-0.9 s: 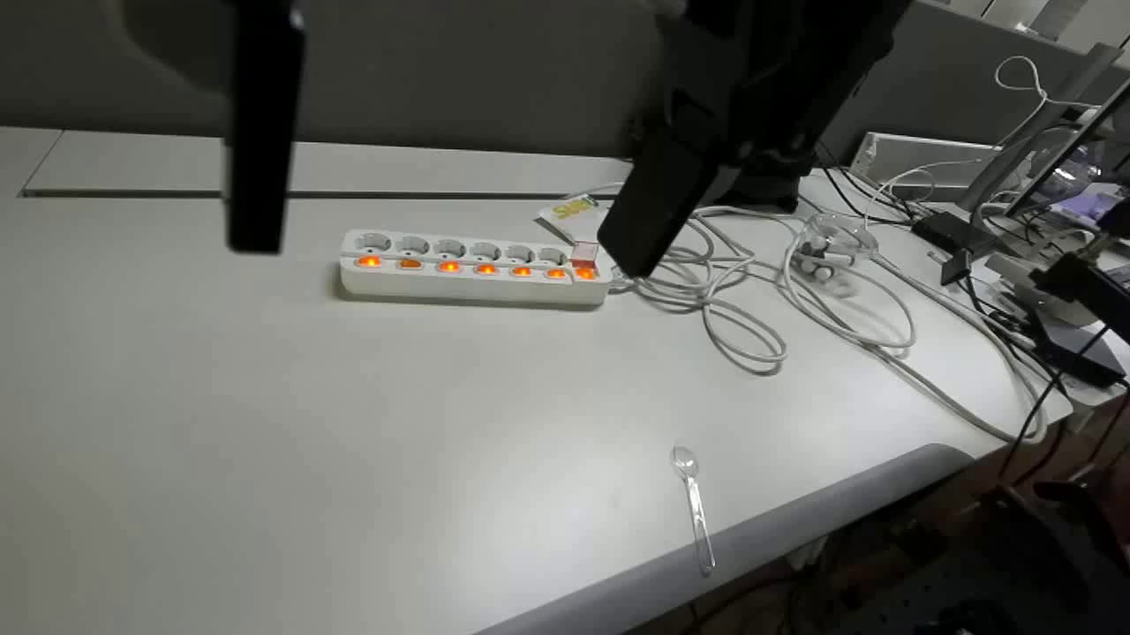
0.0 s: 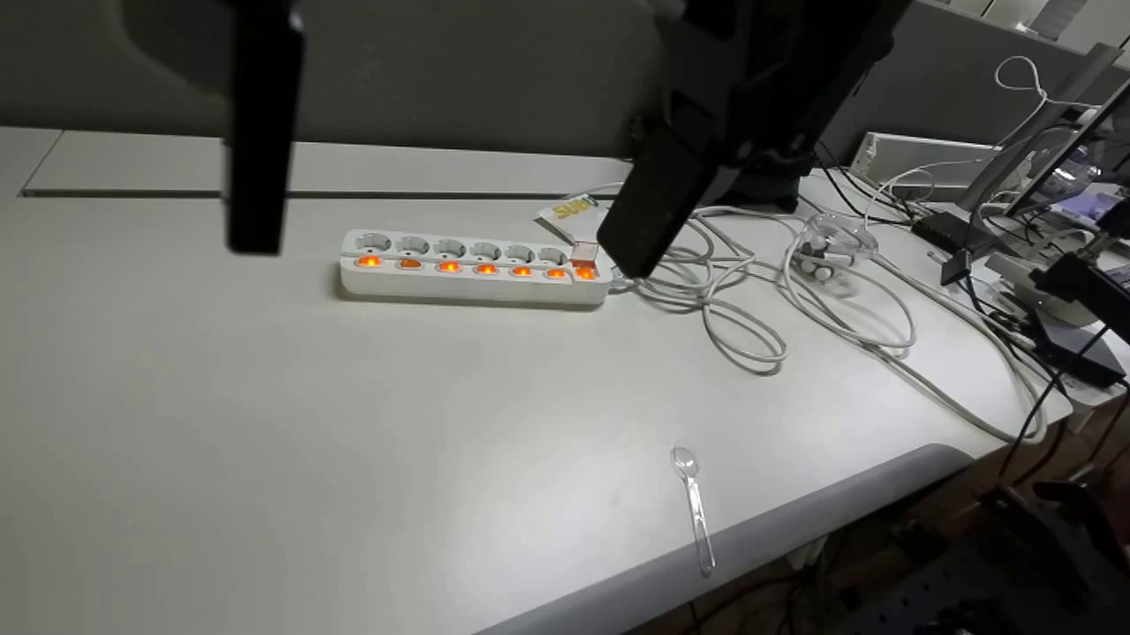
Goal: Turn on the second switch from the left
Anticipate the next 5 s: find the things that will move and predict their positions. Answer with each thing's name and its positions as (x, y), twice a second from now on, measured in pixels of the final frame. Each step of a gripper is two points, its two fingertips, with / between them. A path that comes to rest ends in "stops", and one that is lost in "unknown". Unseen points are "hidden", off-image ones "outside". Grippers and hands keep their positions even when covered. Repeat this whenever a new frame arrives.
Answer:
black two-finger gripper: (254, 247)/(625, 259) (386, 176)/(638, 193) (518, 105)/(652, 126) (606, 65)/(653, 84) (607, 84)/(630, 94) (609, 100)/(616, 103) (579, 138)/(586, 141) (521, 180)/(528, 182) (471, 209)/(478, 211) (428, 234)/(435, 235) (421, 257)/(428, 258)

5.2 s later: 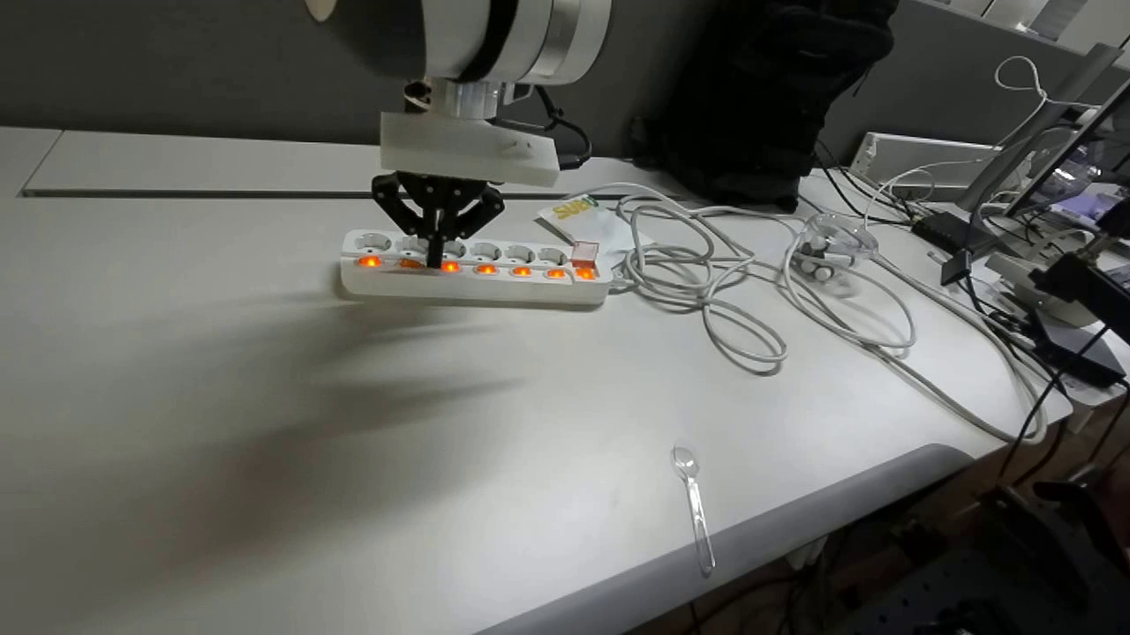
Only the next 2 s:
black two-finger gripper: (431, 266)/(438, 266) (411, 268)/(418, 268) (403, 264)/(411, 264) stops

